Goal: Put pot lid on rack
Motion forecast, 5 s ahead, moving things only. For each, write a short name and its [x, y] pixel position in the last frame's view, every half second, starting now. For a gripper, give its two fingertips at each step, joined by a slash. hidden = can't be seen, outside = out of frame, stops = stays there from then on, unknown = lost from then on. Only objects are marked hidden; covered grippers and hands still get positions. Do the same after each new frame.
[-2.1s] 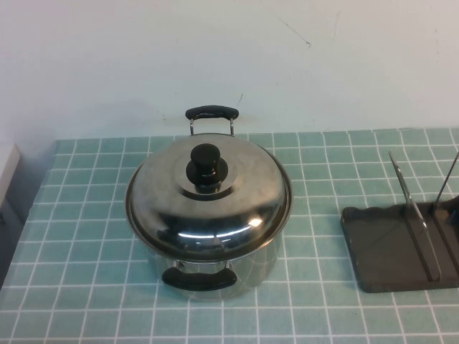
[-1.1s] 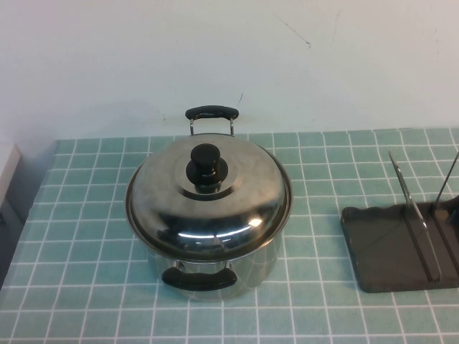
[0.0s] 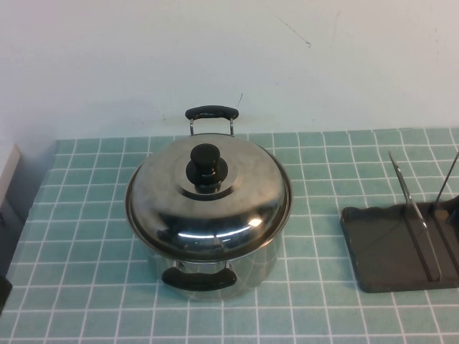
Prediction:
steel pot lid with black knob: [208, 196] [208, 196] [208, 196] [208, 196] [208, 196] [209, 185] [222, 144] [257, 146] [291, 148] [296, 135] [305, 125]
robot's left gripper: outside [77, 163]/[77, 163] [131, 121]/[131, 121] [194, 157]/[211, 162] [197, 160]/[242, 171] [214, 153]/[236, 158] [198, 65]/[225, 69] [244, 70]/[270, 69] [262, 83]/[287, 81] [264, 67]/[289, 64] [265, 62]/[291, 58]
robot's right gripper: outside outside outside outside outside outside outside outside outside [429, 134]/[432, 145] [413, 95]/[412, 116]

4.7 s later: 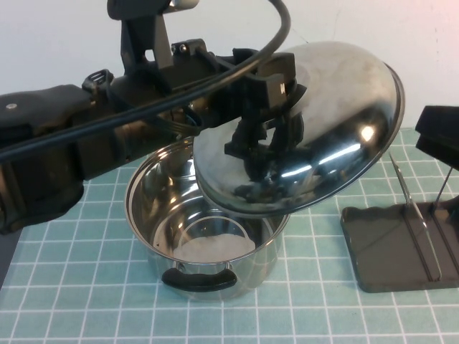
steel pot lid with black knob: [298, 129] [310, 123] [321, 117] [322, 112] [333, 113] [386, 131] [408, 113] [426, 111] [431, 161] [426, 170] [431, 183]
robot's left gripper: [264, 62]/[290, 59] [276, 64]/[302, 62] [279, 66]/[305, 63] [278, 62]/[305, 63] [283, 61]/[309, 64] [277, 62]/[317, 69] [269, 54]/[280, 58] [116, 52]/[117, 52] [99, 98]/[100, 98] stops
robot's right gripper: [420, 117]/[420, 136] [389, 100]/[389, 122] [383, 86]/[383, 96] [383, 86]/[383, 96] [382, 88]/[382, 97] [380, 99]/[381, 100] [392, 61]/[392, 61] [420, 99]/[421, 99] [421, 143]/[422, 143] [407, 145]/[409, 146] [403, 149]/[416, 151]

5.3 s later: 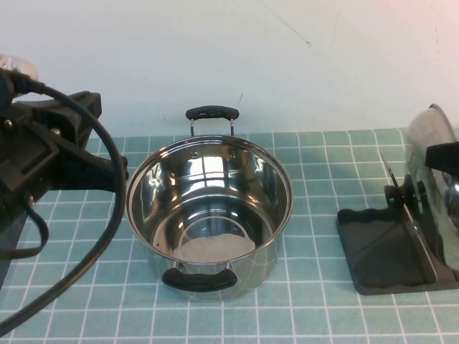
robot's left gripper: [102, 99]/[102, 99] [94, 96]/[94, 96] outside outside outside outside stops
robot's right gripper: [426, 159]/[440, 161] outside outside outside outside outside [455, 338]/[455, 338] outside outside outside outside

